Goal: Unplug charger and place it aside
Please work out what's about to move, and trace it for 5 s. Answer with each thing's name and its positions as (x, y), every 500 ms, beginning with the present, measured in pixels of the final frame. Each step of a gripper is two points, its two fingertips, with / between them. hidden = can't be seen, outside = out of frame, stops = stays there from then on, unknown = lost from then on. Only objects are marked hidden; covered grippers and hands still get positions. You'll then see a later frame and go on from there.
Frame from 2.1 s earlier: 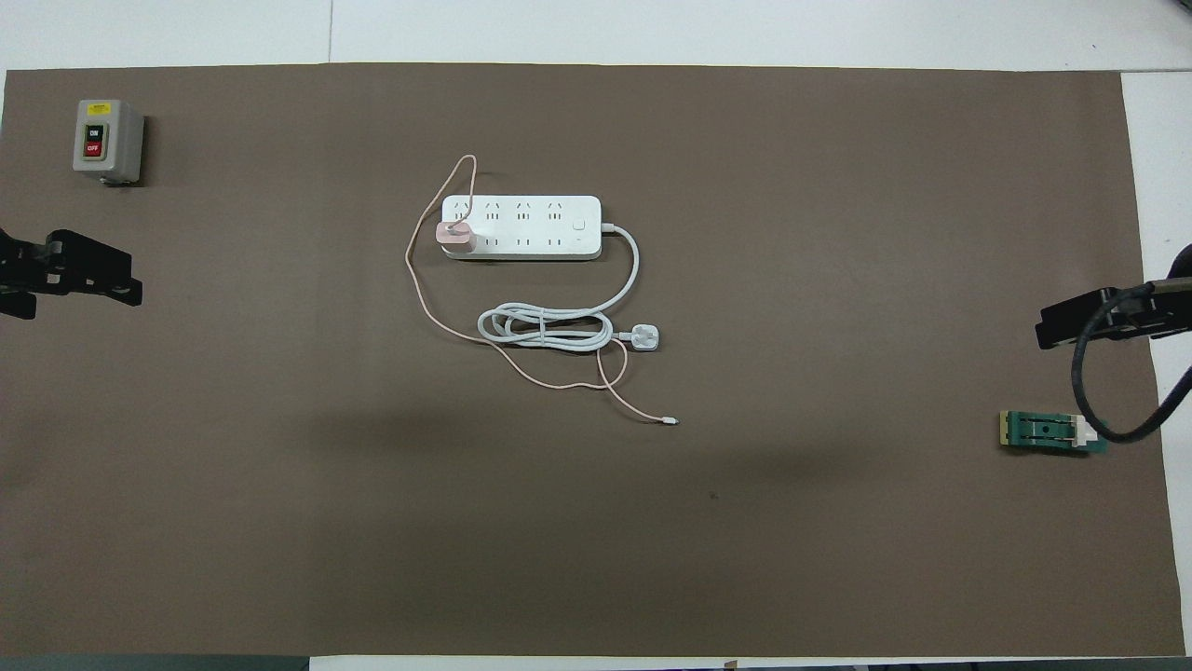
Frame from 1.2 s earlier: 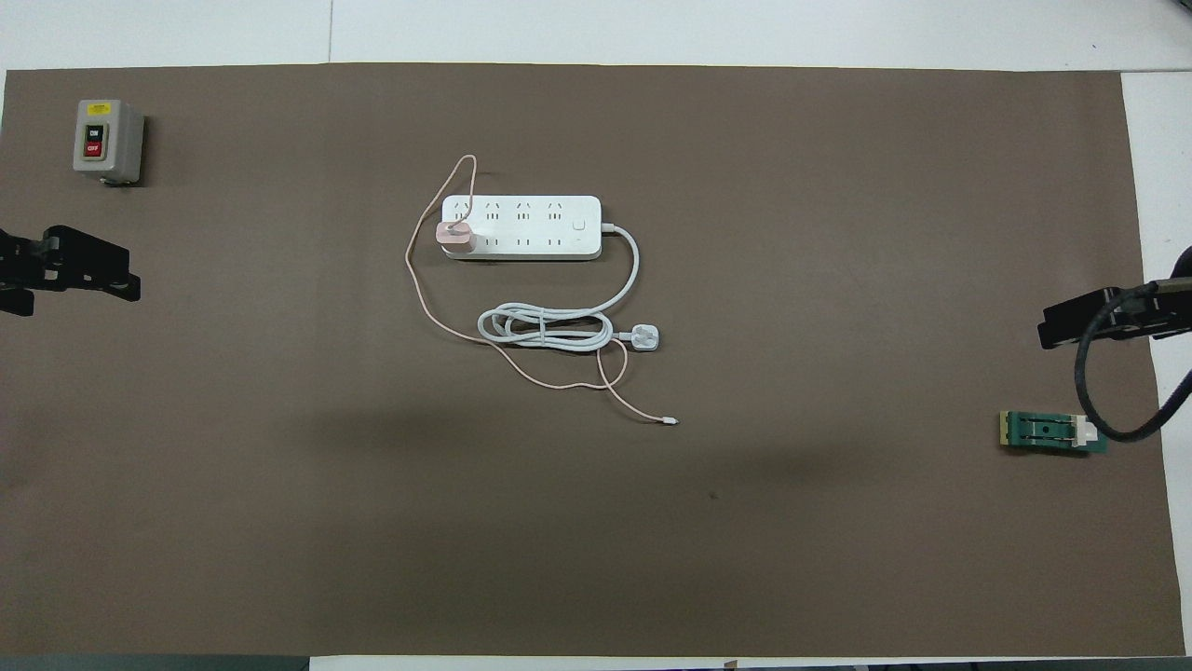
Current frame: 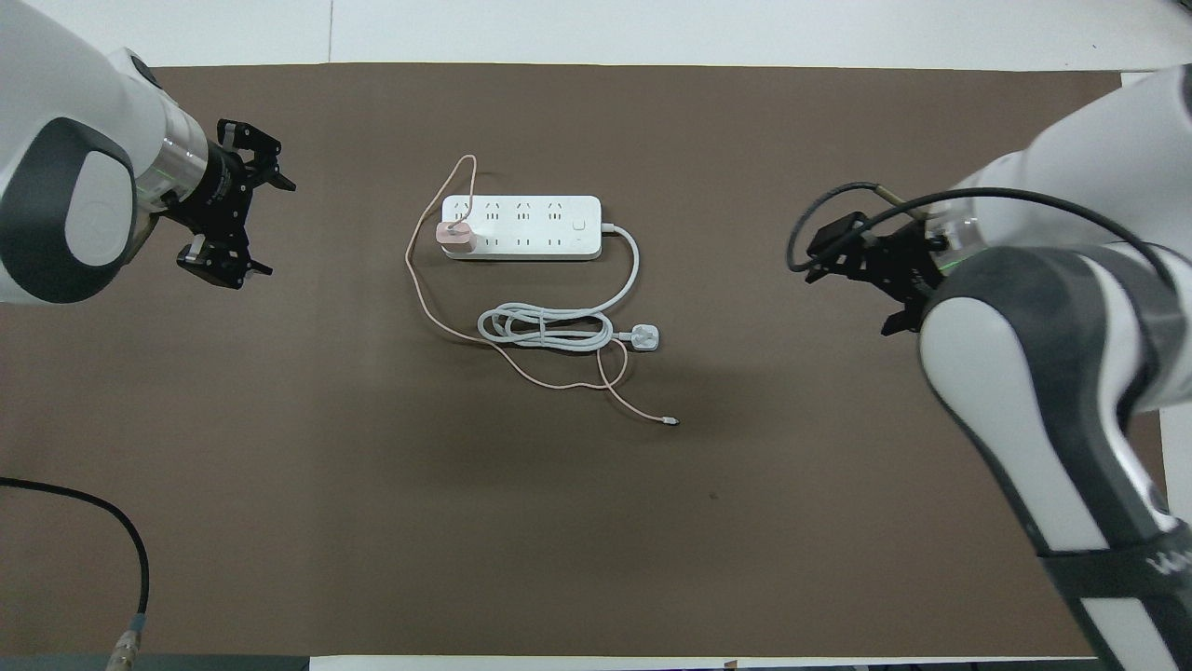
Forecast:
pink charger with cable: (454, 235) (454, 235) (454, 235) (454, 235) (454, 235) (454, 235) (454, 235) (454, 235) (454, 235) (443, 232) (382, 221)
robot's left gripper: (282, 189)/(260, 266) (369, 167)/(375, 236) (405, 161)/(412, 228) (434, 184)/(440, 249) (446, 195)/(451, 259) (451, 203)/(456, 264) (453, 213)/(456, 257) (455, 226)/(457, 248) (455, 226)/(456, 248) (454, 226)/(455, 247) (377, 206)/(377, 230)
robot's right gripper: (888, 323)/(817, 276) (714, 308)/(674, 245) (612, 300)/(592, 235) (588, 288)/(580, 224) (573, 283)/(564, 221) (576, 266)/(565, 204) (581, 256)/(569, 195) stops

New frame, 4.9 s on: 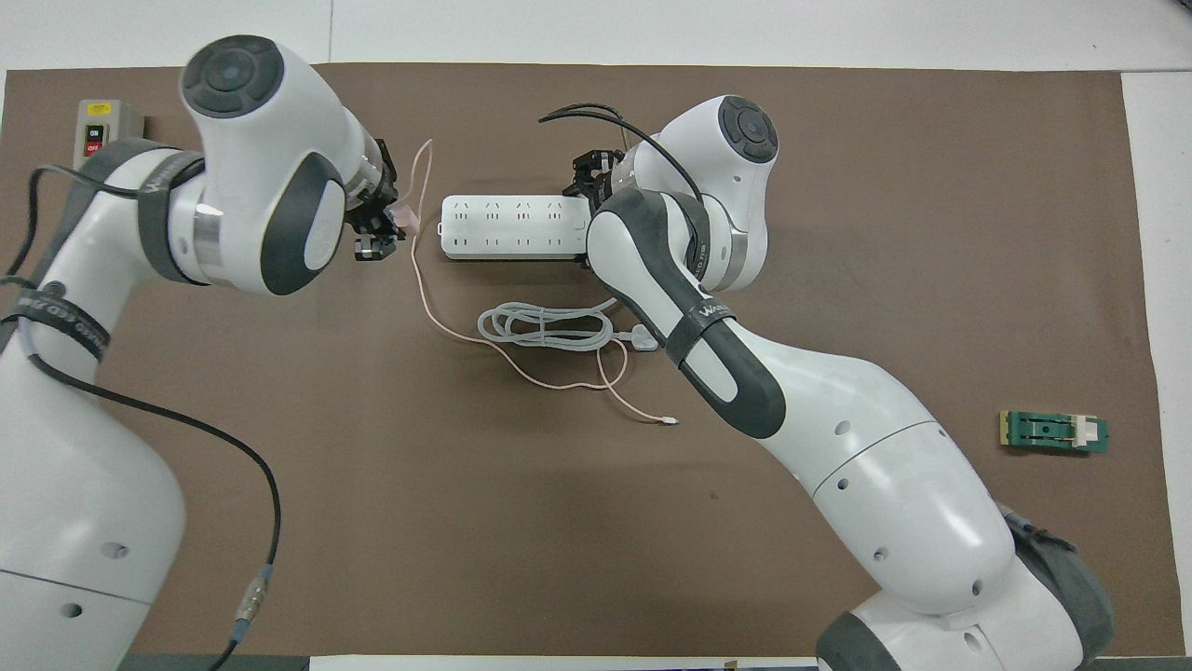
pink charger with cable: (399, 220) (285, 228) (161, 268) (148, 306) (169, 329) (193, 335) stops
robot's left gripper: (396, 209)/(397, 232) (283, 217)/(279, 241) (168, 258)/(157, 283) (157, 294)/(143, 316) (157, 297)/(128, 341) (113, 259)/(48, 318) (76, 284)/outside (86, 304)/outside (136, 299)/(35, 314) (137, 304)/(37, 317) (159, 302)/(64, 315)
robot's right gripper: (580, 255)/(569, 196) (581, 256)/(569, 196) (616, 229)/(602, 162) (732, 214)/(698, 140) (896, 203)/(827, 146) (1034, 185)/(937, 178) (1154, 268)/(1047, 279) (1156, 289)/(1053, 298) (1149, 303)/(1047, 313) (1174, 307)/(1065, 319) (1162, 307)/(1055, 320)

